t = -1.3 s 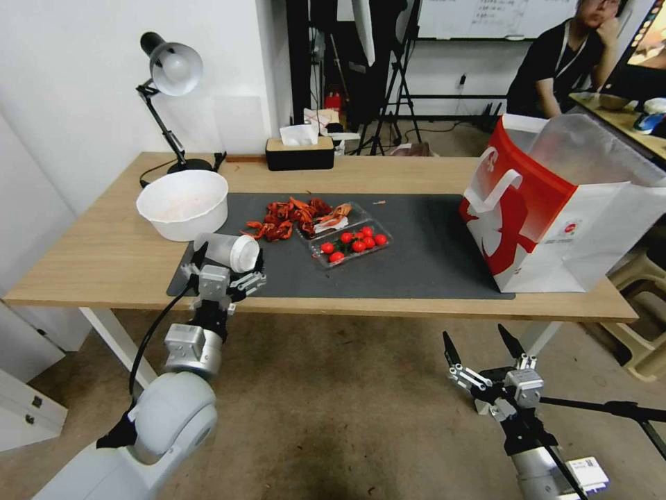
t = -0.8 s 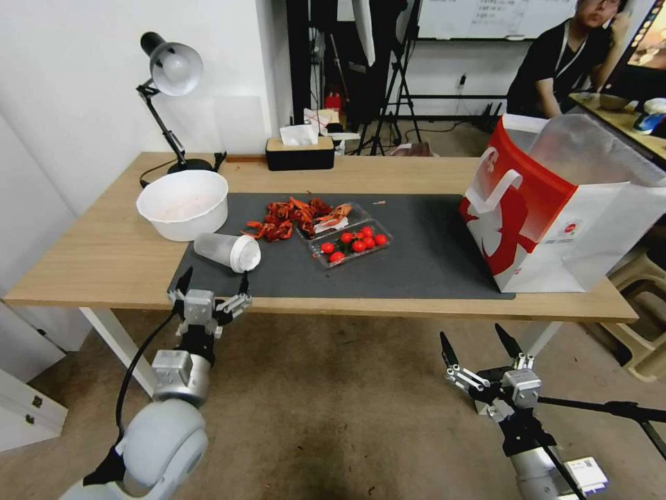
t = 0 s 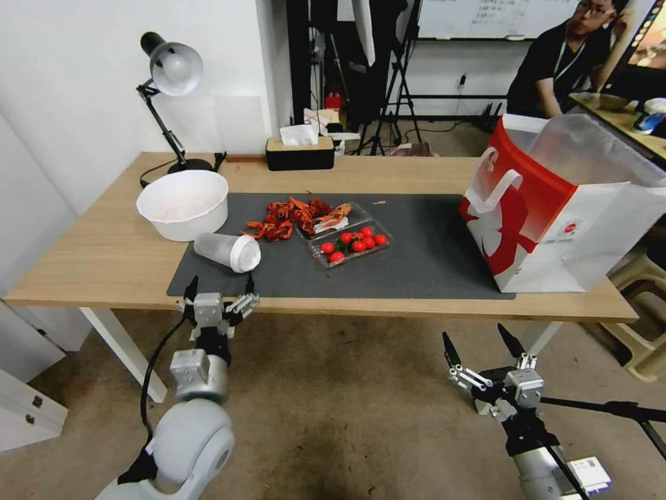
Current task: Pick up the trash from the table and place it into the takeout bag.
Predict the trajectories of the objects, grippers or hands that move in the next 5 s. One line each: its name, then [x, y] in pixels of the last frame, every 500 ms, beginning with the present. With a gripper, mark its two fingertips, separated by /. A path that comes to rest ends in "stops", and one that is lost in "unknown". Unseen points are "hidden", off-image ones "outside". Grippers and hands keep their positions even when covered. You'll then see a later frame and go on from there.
clear plastic cup with white lid: [227, 251] [227, 251] [226, 250] [225, 247] [223, 243] [221, 239] [216, 234] [276, 195] [371, 136] [494, 103] [581, 95]
robot's left gripper: [198, 280]/[250, 277] [212, 260]/[259, 254] [212, 229]/[257, 220] [214, 241]/[258, 231] [205, 252]/[249, 243] [210, 252]/[243, 244] [211, 250]/[243, 242] [274, 205]/[306, 209] [374, 142]/[405, 154] [489, 114]/[524, 133] [598, 99]/[640, 126]
robot's right gripper: [497, 326]/[444, 335] [498, 324]/[445, 333] [510, 327]/[456, 335] [512, 328]/[458, 336] [512, 326]/[459, 334] [512, 329]/[458, 336] [509, 330]/[455, 338] [506, 333]/[452, 340] [519, 334]/[463, 340] [528, 338]/[471, 342] [532, 339]/[474, 341]

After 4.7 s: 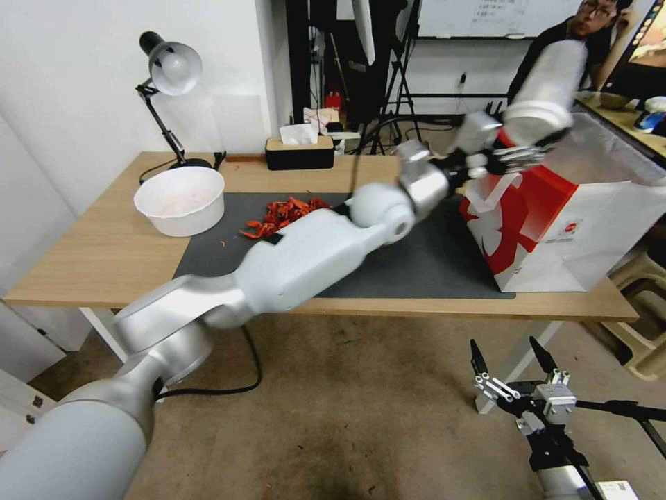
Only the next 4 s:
clear plastic cup with white lid: [546, 93] [604, 97] [611, 114] hidden hidden hidden hidden hidden hidden
robot's left gripper: [546, 106]/[586, 129] [599, 109]/[635, 141] [582, 114]/[627, 155] [564, 96]/[621, 133] [400, 126]/[448, 147] [289, 176]/[335, 190] [228, 219]/[278, 228] [193, 271]/[246, 274] [187, 312]/[239, 313]
robot's right gripper: [529, 338]/[472, 342] [535, 339]/[478, 341] [547, 343]/[489, 344] [543, 342]/[485, 344] [539, 340]/[482, 344] [541, 336]/[483, 341] [538, 333]/[481, 339] [533, 328]/[476, 334] [533, 322]/[479, 323]

